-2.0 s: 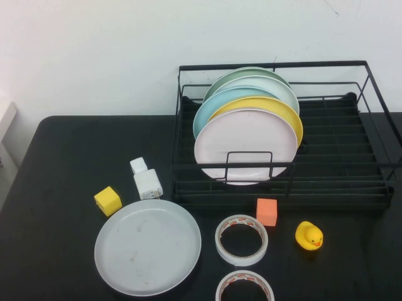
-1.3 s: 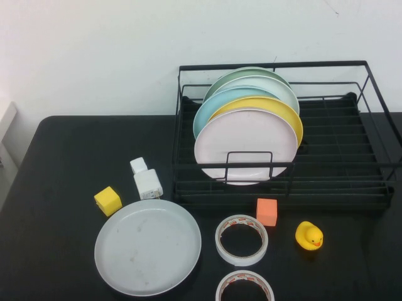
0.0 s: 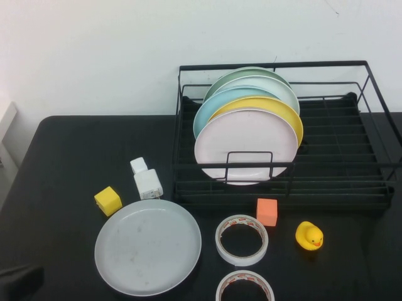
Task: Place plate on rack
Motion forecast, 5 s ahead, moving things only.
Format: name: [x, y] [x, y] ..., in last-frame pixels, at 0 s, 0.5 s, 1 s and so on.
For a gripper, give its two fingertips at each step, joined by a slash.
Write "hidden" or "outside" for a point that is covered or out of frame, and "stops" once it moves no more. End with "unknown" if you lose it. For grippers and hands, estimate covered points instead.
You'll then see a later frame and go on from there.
light grey plate: [148, 248] [148, 248] [148, 248] [148, 248] [148, 248] [151, 248] [158, 249] [166, 250] [156, 204] [168, 179] [193, 223]
robot's left gripper: [30, 270]/[30, 270] [83, 237]/[83, 238] [88, 240]/[89, 240] [89, 258]/[114, 254] [103, 239]/[126, 234] [117, 241]/[119, 240] [125, 221]/[125, 221] [129, 219]/[130, 219] [106, 160]/[107, 160] [86, 139]/[86, 139] [97, 182]/[97, 182]
robot's right gripper: outside outside outside outside outside outside outside outside outside outside [360, 154]/[364, 127]

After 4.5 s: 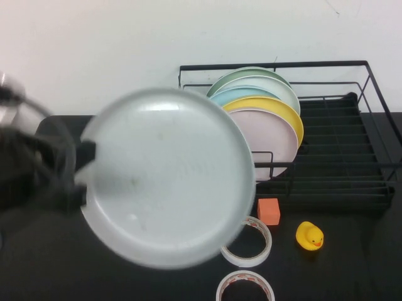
light grey plate: [168, 179] [193, 223] [193, 216] [190, 215] [183, 199] [224, 121] [234, 124] [244, 128] [254, 131] [250, 141] [251, 161]
robot's left gripper: [86, 139]/[86, 139] [97, 182]/[97, 182] [96, 174]/[96, 174] [94, 173]/[95, 173] [78, 163]/[105, 179] [62, 172]/[99, 189] [101, 246]/[102, 246] [104, 253]/[104, 253] [101, 254]/[101, 255] [99, 256]/[99, 256] [97, 282]/[97, 282]
robot's right gripper: outside [360, 154]/[364, 127] [264, 160]/[269, 129] [209, 221]/[215, 189] [213, 198]/[215, 189] [255, 116]/[257, 105] [280, 97]/[283, 88] [278, 115]/[279, 106] [267, 124]/[268, 116] [260, 131]/[264, 113] [269, 62]/[277, 51]

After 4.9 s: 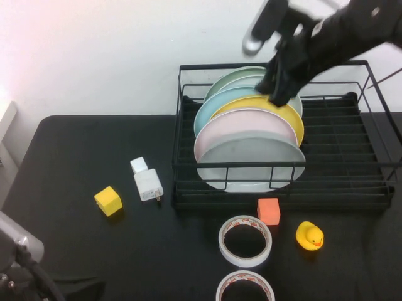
robot's left gripper: [100, 280]/[100, 280] [61, 284]/[61, 284] outside outside stops
robot's right gripper: [260, 86]/[270, 69] outside [356, 52]/[356, 52] outside outside outside outside outside outside outside outside

